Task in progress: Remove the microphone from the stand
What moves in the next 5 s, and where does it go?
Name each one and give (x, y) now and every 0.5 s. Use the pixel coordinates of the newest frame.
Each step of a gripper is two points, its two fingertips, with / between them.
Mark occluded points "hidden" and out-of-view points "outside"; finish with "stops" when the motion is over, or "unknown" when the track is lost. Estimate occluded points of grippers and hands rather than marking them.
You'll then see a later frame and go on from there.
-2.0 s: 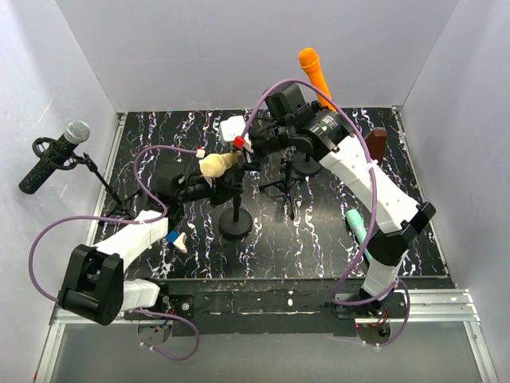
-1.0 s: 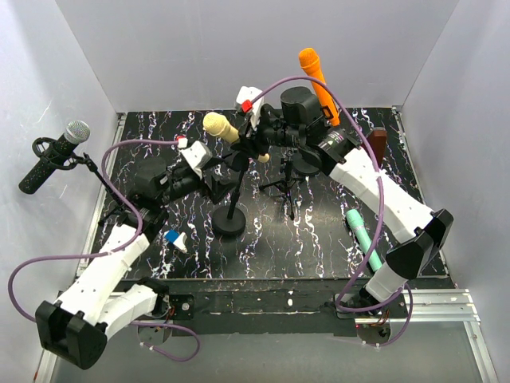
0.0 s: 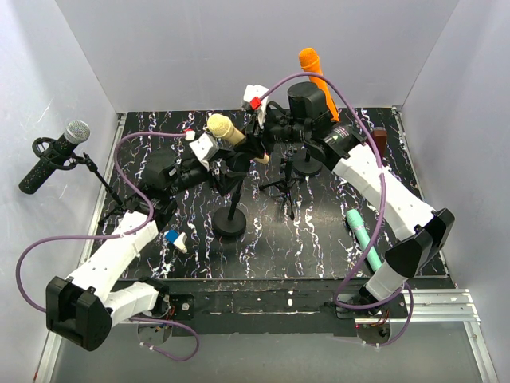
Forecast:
cream yellow microphone: (237, 137) (243, 129) (252, 120) (266, 117) (312, 161) (357, 205) (375, 224) stops
teal microphone: (364, 241) (364, 241) (364, 241) (364, 241) (364, 241) (364, 241) (363, 241) (361, 242) (353, 246) (345, 250) (338, 255)
black round-base stand with wide clip: (234, 192) (233, 193) (231, 195) (228, 198) stops
robot's left gripper: (231, 152)/(246, 172) (237, 160)/(243, 168) (234, 158)/(242, 170) (227, 160)/(240, 178) (219, 159)/(235, 179) (217, 160)/(234, 180) (219, 162)/(235, 182) (220, 160)/(236, 182) (209, 141)/(230, 168) (181, 122)/(211, 146) (157, 143)/(189, 166)
robot's right gripper: (233, 148)/(236, 136) (233, 150)/(236, 140) (221, 107)/(226, 96) (263, 125)/(270, 114) (334, 199)/(341, 191) (365, 210)/(373, 206) (369, 225)/(377, 222) (369, 221)/(385, 214) (336, 178)/(350, 162) (244, 172)/(248, 151) (219, 162)/(229, 142)

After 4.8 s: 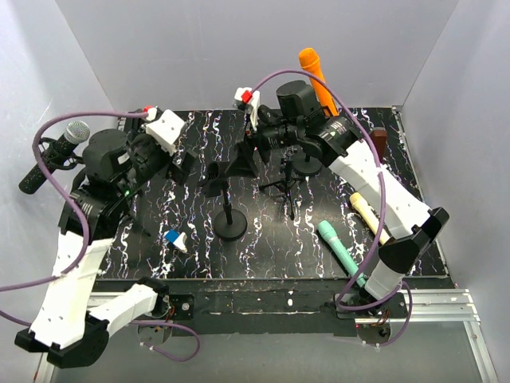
teal microphone: (341, 253) (335, 258) stops
black round-base stand with wide clip: (226, 201) (226, 201) (226, 200) (231, 199) (234, 199) (235, 199) (236, 199) (235, 199) (233, 194) (233, 184) (231, 181)
robot's left gripper: (165, 129)/(197, 154) (157, 153)/(188, 176) (156, 166)/(186, 188) (208, 176)/(225, 197) (221, 178)/(235, 195) (215, 181)/(230, 198) (207, 182)/(225, 199) (203, 181)/(221, 199) (203, 188)/(220, 205) (221, 185)/(232, 198) (238, 190)/(241, 195)
robot's right gripper: (225, 171)/(232, 149) (210, 171)/(221, 154) (211, 180)/(223, 164) (254, 151)/(256, 150) (242, 150)/(244, 148) (251, 169)/(253, 164) (238, 179)/(237, 167) (230, 185)/(229, 179) (232, 172)/(232, 169) (234, 158)/(235, 156) (237, 153)/(239, 152)

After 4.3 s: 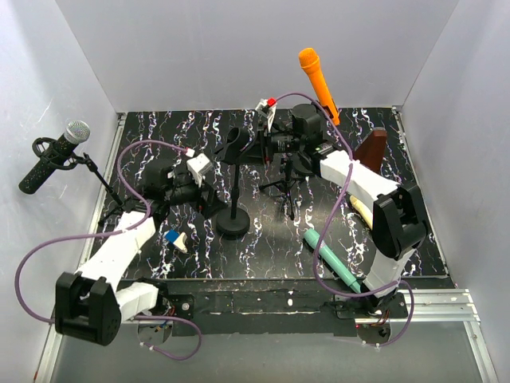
black round-base stand with wide clip: (233, 186) (232, 182) (230, 179) (229, 176) (230, 176) (230, 177) (229, 179) (231, 181) stops
robot's left gripper: (213, 188)/(228, 204) (231, 188)/(240, 200) (235, 184)/(240, 189) (215, 169)/(233, 184) (240, 173)/(247, 184) (234, 180)/(237, 184) (230, 179)/(235, 183) (211, 173)/(231, 187) (235, 193)/(242, 202) (234, 184)/(238, 187) (228, 173)/(245, 186)
robot's right gripper: (236, 161)/(236, 158) (235, 156)/(237, 154) (238, 148)/(241, 147) (238, 149)/(241, 148) (240, 150)/(242, 149) (240, 150)/(242, 149) (241, 152)/(244, 151) (242, 155)/(245, 154) (243, 157)/(246, 156) (243, 151)/(246, 151) (246, 150)/(250, 150)

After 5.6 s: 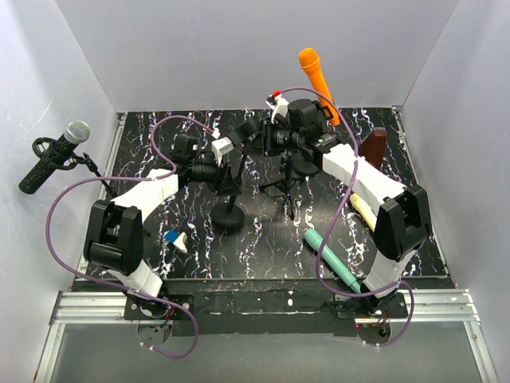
black round-base stand with wide clip: (235, 179) (234, 173) (236, 175) (236, 178) (237, 178) (235, 174) (228, 179) (226, 180) stops
robot's left gripper: (237, 185)/(242, 191) (240, 180)/(243, 182) (231, 177)/(248, 190) (229, 176)/(239, 186) (242, 180)/(245, 182) (229, 164)/(246, 171) (210, 167)/(230, 180) (209, 154)/(229, 173) (201, 147)/(222, 165) (208, 144)/(222, 155) (215, 168)/(221, 173)
robot's right gripper: (245, 152)/(248, 151) (248, 147)/(251, 147) (249, 149)/(252, 149) (242, 152)/(244, 151) (244, 152)/(245, 152) (247, 141)/(247, 141) (242, 140)/(242, 140) (239, 145)/(242, 143) (238, 145)/(243, 140) (237, 149)/(241, 143) (240, 155)/(243, 149)

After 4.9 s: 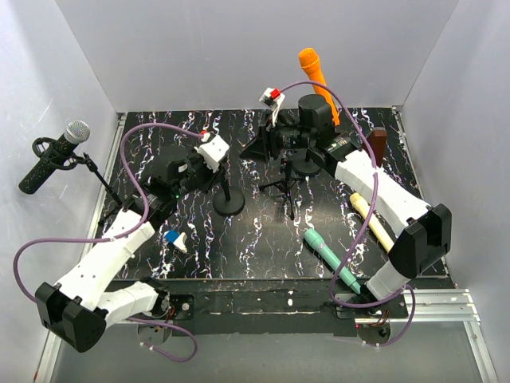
small black tripod stand: (285, 180) (285, 180) (285, 180) (285, 180) (284, 180) (272, 172) (259, 164) (251, 159) stops
robot's left gripper: (216, 165)/(222, 170) (209, 169)/(224, 183) (210, 155)/(231, 172) (202, 156)/(226, 173) (212, 154)/(227, 165) (215, 153)/(224, 161) (214, 154)/(224, 163) (212, 155)/(228, 170) (208, 132)/(230, 152) (211, 130)/(227, 158) (229, 123)/(244, 148)
robot's right gripper: (239, 154)/(243, 148) (240, 156)/(244, 150) (248, 159)/(253, 150) (274, 156)/(287, 148) (279, 159)/(292, 154) (277, 153)/(277, 153) (254, 142)/(256, 141) (245, 136)/(251, 133) (252, 127)/(265, 115) (337, 105)/(359, 89) (321, 105)/(335, 91)

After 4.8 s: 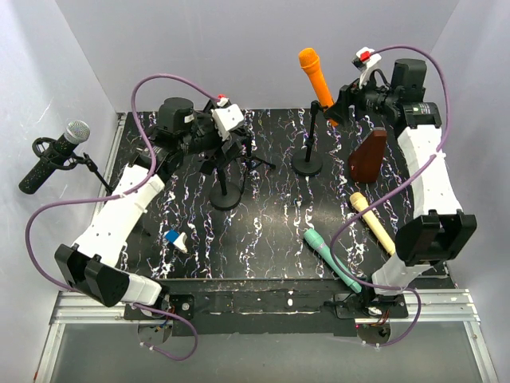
orange microphone: (319, 86) (319, 86) (313, 90) (276, 133) (278, 130) (280, 125) (300, 112) (325, 136) (339, 215) (345, 225) (345, 225)
black round-base stand with ring clip: (311, 141) (311, 141) (309, 143) (270, 189) stops
robot's left gripper: (228, 125)/(242, 151) (229, 119)/(245, 144) (231, 117)/(247, 142) (249, 133)/(263, 156) (257, 142)/(266, 160) (275, 151)/(277, 155) (272, 153)/(274, 158) (265, 152)/(273, 168) (261, 150)/(271, 167) (259, 147)/(269, 166) (247, 148)/(258, 170)
robot's right gripper: (324, 112)/(338, 99) (315, 98)/(326, 84) (309, 104)/(313, 96) (274, 149)/(275, 140) (272, 148)/(274, 139) (275, 140)/(278, 132) (293, 111)/(298, 105) (320, 152)/(327, 145) (338, 227)/(345, 223) (339, 230)/(353, 220) (318, 158)/(330, 145)

